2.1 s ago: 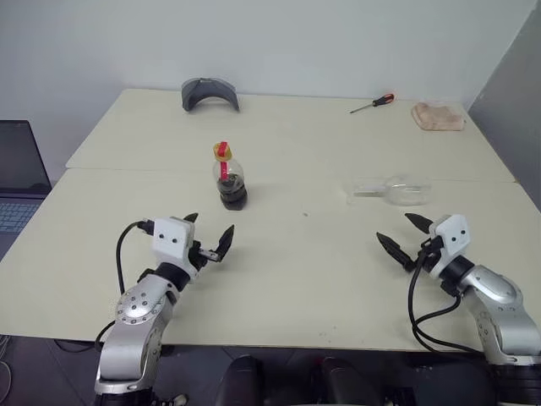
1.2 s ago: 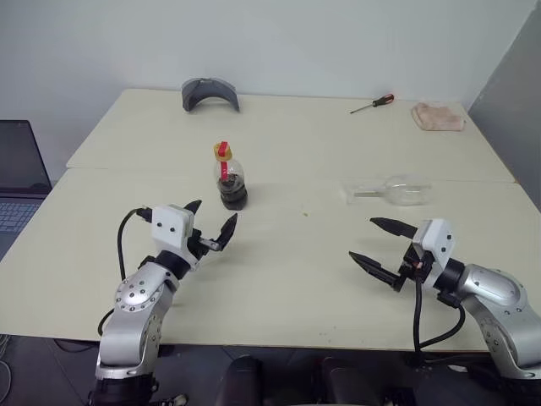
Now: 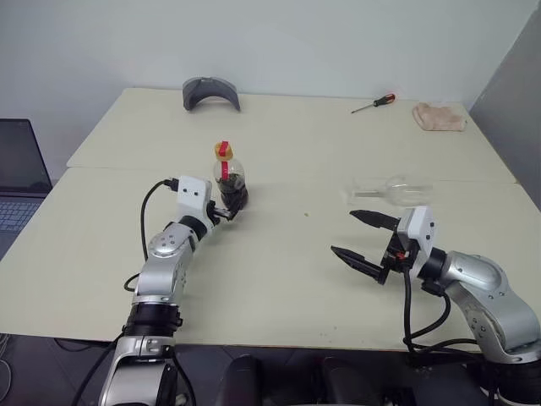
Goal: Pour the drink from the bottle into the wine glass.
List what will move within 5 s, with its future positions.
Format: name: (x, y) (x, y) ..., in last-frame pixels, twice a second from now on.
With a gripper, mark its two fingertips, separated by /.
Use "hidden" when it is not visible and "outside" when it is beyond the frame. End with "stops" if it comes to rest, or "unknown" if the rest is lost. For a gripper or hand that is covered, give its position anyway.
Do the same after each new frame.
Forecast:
plastic bottle of dark drink: (230, 179) (230, 179) (235, 180) (289, 213) (330, 242) (334, 248) (335, 250) (336, 254) (340, 227) stops
yellow bottle cap with red tape: (222, 150) (222, 150) (230, 151) (291, 183) (340, 212) (346, 220) (347, 224) (351, 228) (353, 200) stops
left gripper: (211, 185)/(245, 194) (218, 178)/(251, 186) (223, 176)/(252, 181) (289, 207)/(305, 219) (338, 236)/(347, 252) (341, 243)/(350, 260) (341, 244)/(350, 262) (341, 248)/(349, 266) (344, 218)/(356, 234) stops
right gripper: (330, 247)/(349, 212) (320, 239)/(338, 202) (316, 234)/(336, 199) (325, 230)/(349, 193) (329, 222)/(356, 189) (328, 221)/(349, 196) (331, 226)/(340, 211) (339, 235)/(340, 217) (343, 209)/(364, 183) (337, 196)/(366, 183) (336, 195)/(351, 188)

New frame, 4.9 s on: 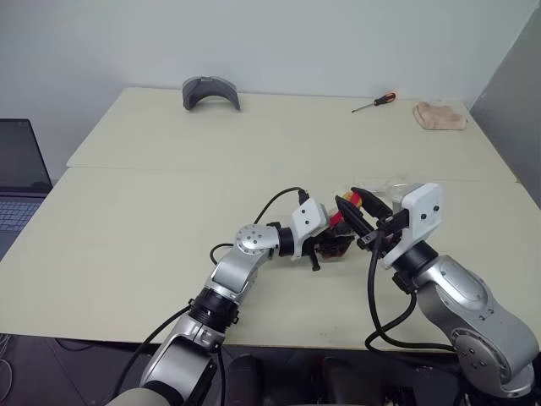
plastic bottle of dark drink: (340, 229) (339, 233) (338, 238) (341, 240) (341, 241) (341, 242) (342, 241) (342, 241) (341, 241) (341, 240) (341, 236)
yellow bottle cap with red tape: (353, 200) (352, 205) (351, 210) (354, 212) (355, 213) (357, 214) (357, 215) (357, 215) (369, 213) (389, 211) (414, 241)
left gripper: (343, 221)/(355, 238) (344, 226)/(355, 243) (345, 232)/(356, 249) (347, 235)/(357, 252) (347, 236)/(357, 252) (347, 237)/(356, 253) (347, 236)/(355, 253) (347, 236)/(356, 253) (347, 235)/(356, 252) (347, 234)/(356, 251) (346, 230)/(356, 247)
right gripper: (336, 195)/(351, 188) (333, 206)/(350, 191) (330, 219)/(350, 195) (331, 207)/(356, 187) (339, 214)/(363, 194) (348, 222)/(371, 202) (362, 225)/(383, 206) (348, 220)/(370, 199) (356, 216)/(374, 200) (377, 213)/(391, 204) (397, 244)/(418, 235)

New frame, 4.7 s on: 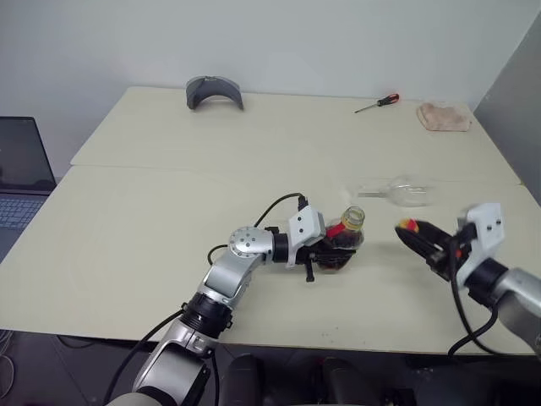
plastic bottle of dark drink: (341, 240) (341, 233) (305, 211) (226, 172) (196, 169) (193, 171) (190, 173) (188, 173) stops
yellow bottle cap with red tape: (408, 227) (417, 251) (422, 265) (419, 265) hidden hidden hidden hidden hidden hidden hidden
clear wine glass: (394, 190) (394, 190) (394, 190) (394, 190) (394, 190) (394, 190) (394, 190) (394, 190) (394, 190) (392, 189) (384, 183)
left gripper: (347, 234)/(356, 251) (346, 228)/(356, 244) (304, 206)/(320, 218) (214, 169)/(240, 173) (181, 165)/(209, 168) (177, 165)/(213, 168) (169, 180)/(207, 187) (195, 189)/(227, 205) (247, 189)/(272, 213) (282, 187)/(303, 217) (286, 187)/(307, 217)
right gripper: (395, 228)/(410, 220) (399, 255)/(423, 244) (371, 258)/(397, 237) (304, 229)/(323, 192) (279, 219)/(299, 186) (273, 222)/(296, 194) (290, 233)/(311, 203) (322, 226)/(339, 209) (355, 204)/(369, 209) (373, 188)/(383, 206) (368, 183)/(377, 197)

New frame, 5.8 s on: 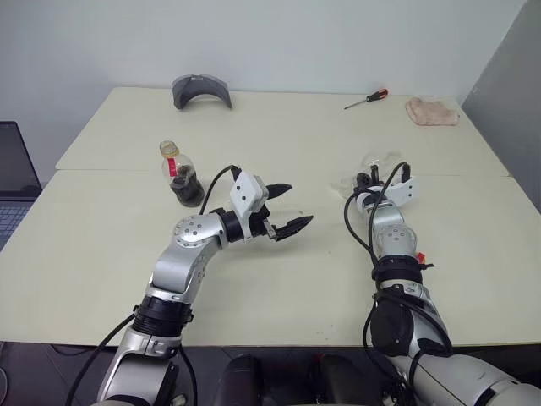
clear wine glass: (370, 173) (372, 173) (371, 174) (362, 172) (353, 169) (346, 165) (341, 163) stops
left gripper: (292, 186)/(314, 217) (292, 188)/(313, 217) (292, 188)/(313, 217) (292, 188)/(313, 217) (293, 187)/(314, 217) (293, 186)/(314, 217) (292, 186)/(314, 217) (292, 186)/(314, 217) (292, 186)/(314, 217) (285, 183)/(307, 213) (269, 183)/(291, 212)
right gripper: (361, 175)/(366, 182) (367, 167)/(371, 174) (372, 157)/(377, 165) (361, 169)/(366, 174) (354, 168)/(359, 172) (337, 152)/(343, 158) (322, 155)/(327, 160) (321, 159)/(325, 163) (324, 148)/(329, 154) (310, 141)/(320, 150) (330, 145)/(339, 150)

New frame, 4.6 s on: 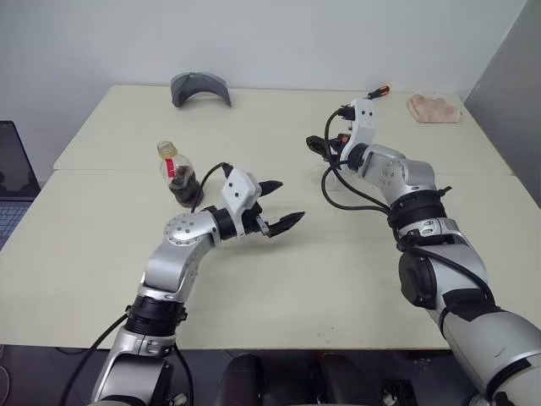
clear wine glass: (336, 161) (339, 160) (337, 162) (336, 162) (338, 163) (339, 160) (348, 159) (354, 159) (360, 159) stops
left gripper: (283, 183)/(305, 212) (269, 182)/(291, 212) (271, 181)/(294, 211) (274, 182)/(297, 211) stops
right gripper: (306, 140)/(317, 150) (330, 147)/(339, 150) (329, 156)/(339, 154) (330, 160)/(341, 155) (348, 159)/(357, 153) (324, 154)/(340, 142) (313, 157)/(335, 142) (326, 157)/(347, 143) (341, 163)/(360, 149) (343, 175)/(360, 161) (344, 159)/(363, 150)

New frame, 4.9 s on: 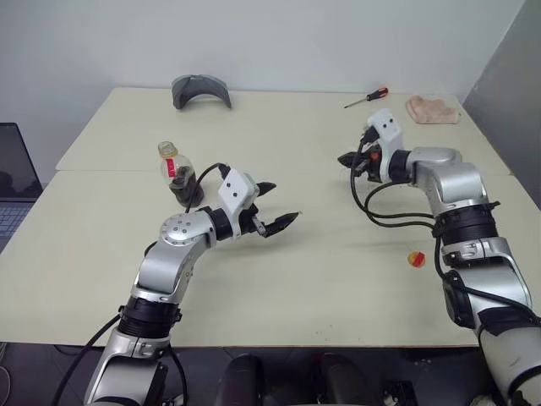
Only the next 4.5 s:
clear wine glass: (362, 162) (365, 164) (365, 165) (364, 166) (368, 179) (373, 184) (376, 188) (376, 188) (372, 188) (371, 185)
right gripper: (337, 158)/(358, 150) (372, 163)/(385, 149) (370, 172)/(383, 156) (364, 168)/(379, 155) (351, 187)/(363, 178) (347, 196)/(356, 189) (373, 184)/(381, 184) (364, 187)/(382, 209) (360, 180)/(374, 206) (352, 179)/(359, 194)

